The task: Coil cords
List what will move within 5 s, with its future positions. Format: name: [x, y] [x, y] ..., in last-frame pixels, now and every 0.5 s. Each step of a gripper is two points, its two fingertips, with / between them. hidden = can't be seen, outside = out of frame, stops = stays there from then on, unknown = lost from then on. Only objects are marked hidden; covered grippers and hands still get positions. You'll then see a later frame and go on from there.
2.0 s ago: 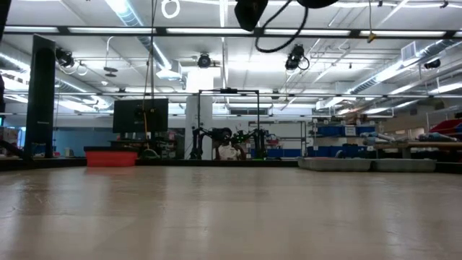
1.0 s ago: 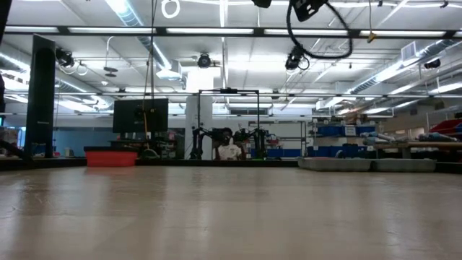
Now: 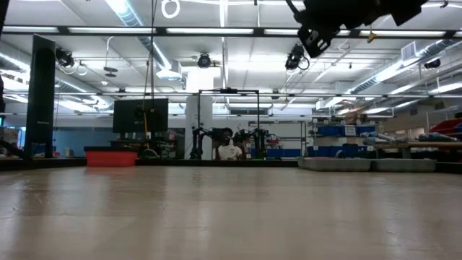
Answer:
black cord: [297, 10] [299, 12] [301, 15] [307, 19] [320, 26] [331, 31] [335, 24] [338, 17] [314, 9] hidden hidden
robot's left gripper: outside outside outside outside outside outside outside outside [262, 12]/[262, 12] [293, 17]/[293, 17] outside
robot's right gripper: [304, 7]/[295, 18] [314, 20]/[307, 30] [320, 10]/[311, 21] [322, 31]/[321, 32] [344, 53]/[344, 54] [352, 86]/[352, 86] [387, 59]/[386, 60] [429, 21]/[428, 21] outside outside outside

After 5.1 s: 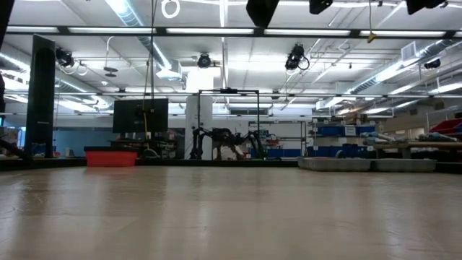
robot's right gripper: outside outside [314, 7]/[305, 18] outside outside outside outside outside outside outside outside

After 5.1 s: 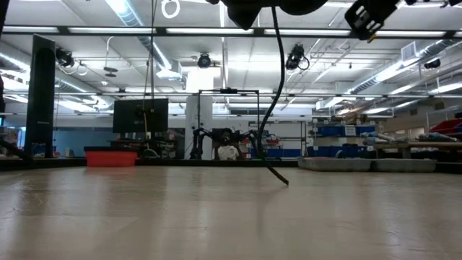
black cord: [277, 87] [286, 72] [292, 62] [291, 59] [291, 58] [294, 58] [365, 27] [386, 10] [375, 10] hidden hidden
robot's left gripper: outside outside outside outside outside outside outside [289, 16]/[289, 16] [287, 13]/[287, 13] [296, 8]/[296, 8] outside
robot's right gripper: outside [341, 44]/[327, 61] [303, 70]/[294, 84] [291, 57]/[283, 71] [284, 50]/[277, 63] [286, 56]/[285, 57] [356, 25]/[355, 26] outside outside outside outside

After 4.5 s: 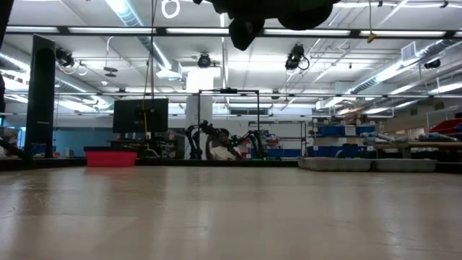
black cord: hidden hidden hidden hidden hidden hidden hidden [287, 30] [310, 30] [304, 39] [297, 40]
robot's left gripper: [296, 8]/[296, 8] outside outside outside outside outside outside outside outside outside outside
robot's right gripper: outside outside outside outside outside outside outside [296, 13]/[290, 22] [318, 60]/[311, 68] [325, 45]/[316, 57] [310, 40]/[302, 53]

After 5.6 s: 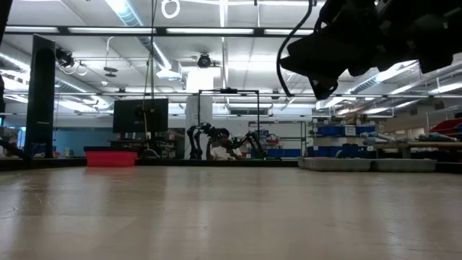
black cord: [289, 36] [291, 39] [298, 44] [354, 52] [421, 22] [378, 9] hidden hidden hidden hidden hidden
robot's left gripper: outside outside outside outside outside [296, 3]/[296, 3] [291, 18]/[291, 18] [305, 17]/[305, 17] outside outside outside
robot's right gripper: [287, 54]/[281, 66] [274, 54]/[268, 65] [277, 65]/[277, 66] [341, 83]/[340, 84] [411, 24]/[409, 25] outside outside outside outside outside outside

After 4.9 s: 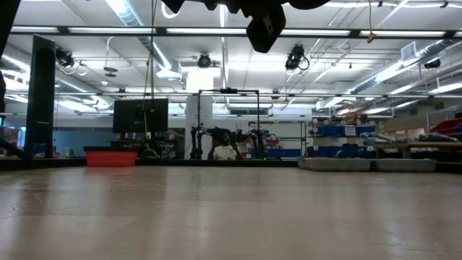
black cord: hidden hidden hidden hidden hidden [361, 56] [359, 55] [366, 49] [375, 29] [371, 15] [365, 11]
robot's left gripper: outside outside outside outside outside outside outside outside outside outside [300, 15]/[300, 15]
robot's right gripper: outside outside outside outside [379, 29]/[365, 44] [370, 66]/[357, 79] [361, 72]/[352, 80] [346, 67]/[346, 68] [408, 48]/[408, 48] [362, 10]/[362, 10] outside

